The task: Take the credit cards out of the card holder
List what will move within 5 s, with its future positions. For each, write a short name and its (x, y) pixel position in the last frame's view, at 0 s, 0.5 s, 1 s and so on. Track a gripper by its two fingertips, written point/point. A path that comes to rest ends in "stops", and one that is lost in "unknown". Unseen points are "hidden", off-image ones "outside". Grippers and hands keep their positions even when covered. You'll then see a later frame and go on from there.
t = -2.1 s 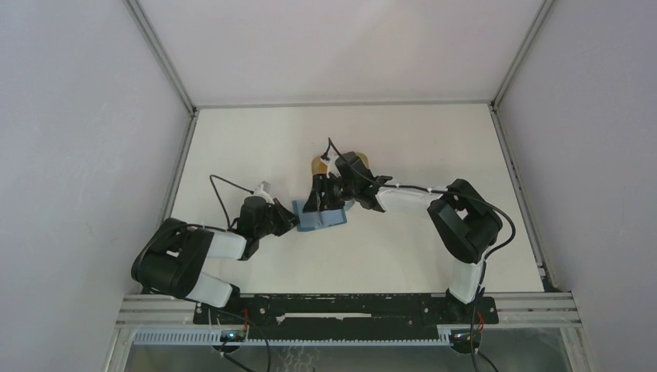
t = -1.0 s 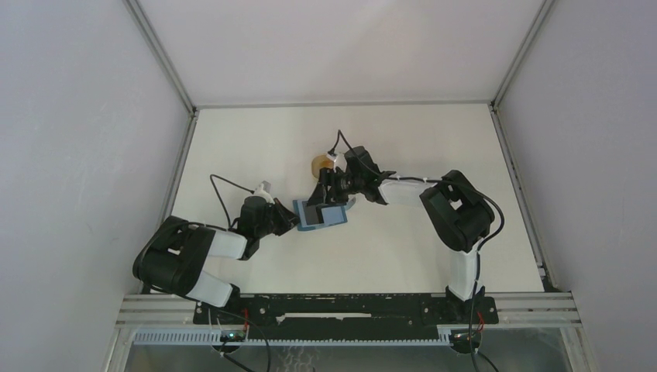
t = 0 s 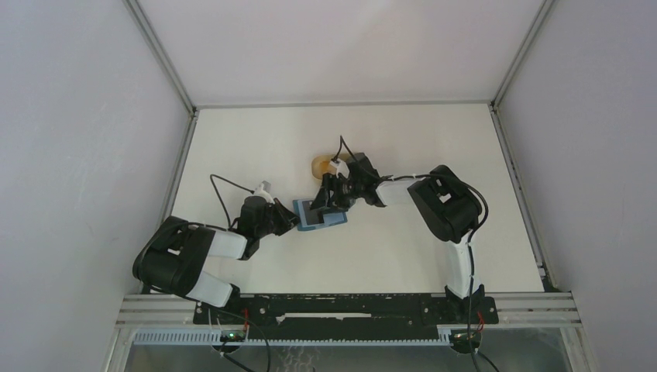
black credit card: (313, 213) (311, 211) (307, 210) (307, 210) (307, 210) (309, 211) (316, 209) (329, 204) (340, 192) (347, 164) (350, 157)
robot's right gripper: (310, 210)/(320, 212) (312, 214)/(318, 217) (309, 209)/(315, 212) (308, 208)/(313, 212) (306, 208)/(311, 212) (303, 209)/(308, 213) (314, 204)/(318, 208) (326, 206)/(326, 206) (343, 190)/(343, 190) (352, 155)/(352, 155) (352, 163)/(352, 163)

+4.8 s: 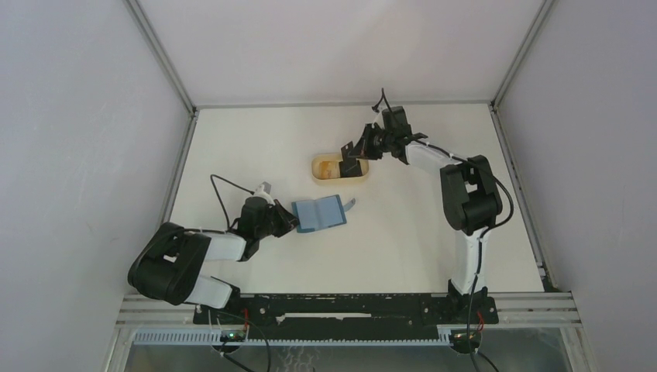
blue card holder: (320, 214) (320, 214) (316, 217) (310, 217) (306, 217) (306, 217) (306, 217) (306, 217) (306, 218) (311, 218) (313, 218)
black credit card: (348, 154) (352, 161) (351, 166) hidden hidden (350, 169) (350, 169) hidden hidden hidden hidden
robot's left gripper: (301, 221)/(301, 221) (301, 221)/(301, 221) (297, 224)/(297, 224) (290, 221)/(290, 221) (288, 217)/(288, 217) (288, 218)/(288, 218) (288, 218)/(288, 218) (288, 218)/(288, 218) (288, 218)/(288, 218) (297, 216)/(305, 215) (307, 212)/(318, 208)
robot's right gripper: (351, 155)/(351, 155) (354, 163)/(354, 163) (355, 158)/(364, 160) (330, 181)/(344, 179) (319, 214)/(333, 211) (326, 217)/(340, 214) (330, 211)/(336, 210) stops

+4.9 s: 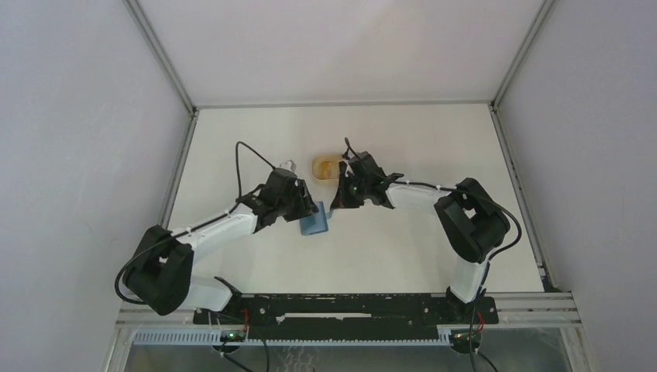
robot's left gripper: (306, 213)/(317, 209) (314, 208)/(325, 204) (312, 214)/(322, 208) (311, 213)/(315, 210) (312, 214)/(312, 214) (311, 213)/(311, 213) (308, 211)/(308, 211) (298, 211)/(298, 211) stops
robot's right gripper: (332, 207)/(332, 207) (333, 209)/(333, 209) (333, 209)/(333, 209) (333, 209)/(333, 209) (329, 211)/(329, 211) (314, 213)/(314, 213) (312, 216)/(312, 216) (312, 216)/(312, 216) (311, 216)/(311, 216) (312, 216)/(312, 216) (315, 212)/(315, 212)

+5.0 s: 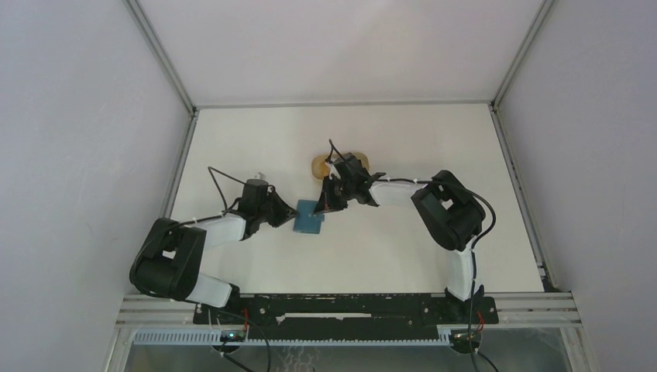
blue card holder: (308, 217) (309, 216) (310, 216) (310, 216) (310, 216) (310, 217) (312, 219) (310, 220) (309, 221) (306, 225) (298, 230)
robot's right gripper: (316, 211)/(316, 211) (311, 205)/(311, 205) (312, 211)/(312, 211) (311, 211)/(311, 211) (308, 212)/(308, 212) (308, 213)/(308, 213) (311, 215)/(311, 215) (309, 219)/(309, 219) (309, 219)/(309, 219) (306, 223)/(306, 223) (298, 227)/(298, 227)

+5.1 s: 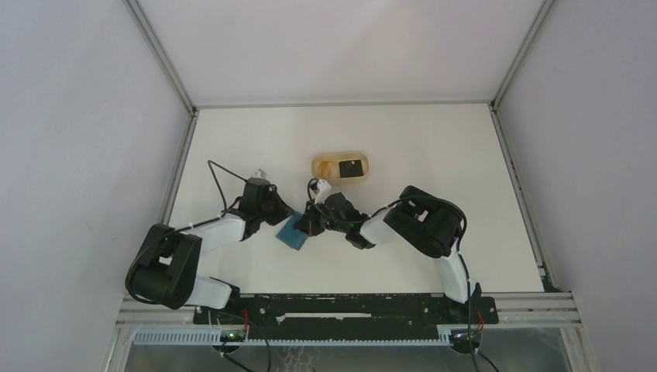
blue card holder: (296, 231) (298, 231) (307, 232) (310, 232) (310, 232) (310, 232) (311, 233) (315, 235) (322, 233) (323, 225) (325, 222)
robot's left gripper: (293, 211)/(293, 211) (293, 210)/(293, 210) (290, 204)/(290, 204) (283, 196)/(283, 196) (282, 201)/(282, 201) (290, 219)/(290, 219) (298, 222)/(298, 222) (303, 226)/(303, 226) (307, 229)/(307, 229) (310, 225)/(310, 225) (311, 224)/(311, 224)
robot's right gripper: (295, 228)/(295, 228) (289, 231)/(297, 225) (301, 234)/(314, 225) (311, 225)/(330, 216) (315, 236)/(332, 241) (315, 236)/(325, 247) (321, 229)/(328, 238) (320, 233)/(326, 241) (328, 219)/(334, 227) (318, 196)/(324, 203) (323, 205)/(334, 210)

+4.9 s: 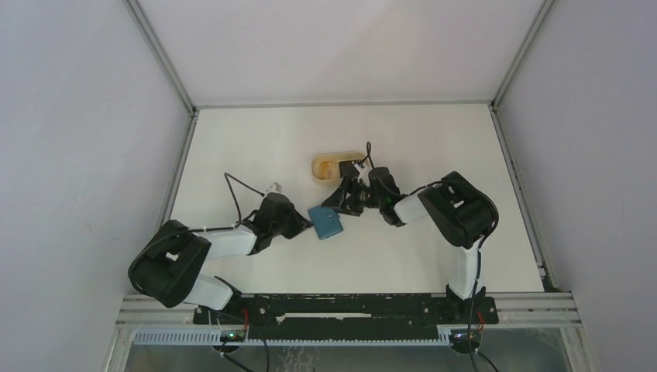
robot's right gripper: (323, 204)/(333, 209) (322, 211)/(332, 214) (339, 202)/(351, 206) (334, 219)/(343, 222) (334, 219)/(340, 221) (328, 219)/(336, 221) (325, 220)/(335, 223) (331, 214)/(335, 220) (333, 216)/(336, 221) (330, 214)/(333, 218) (326, 213)/(330, 217)

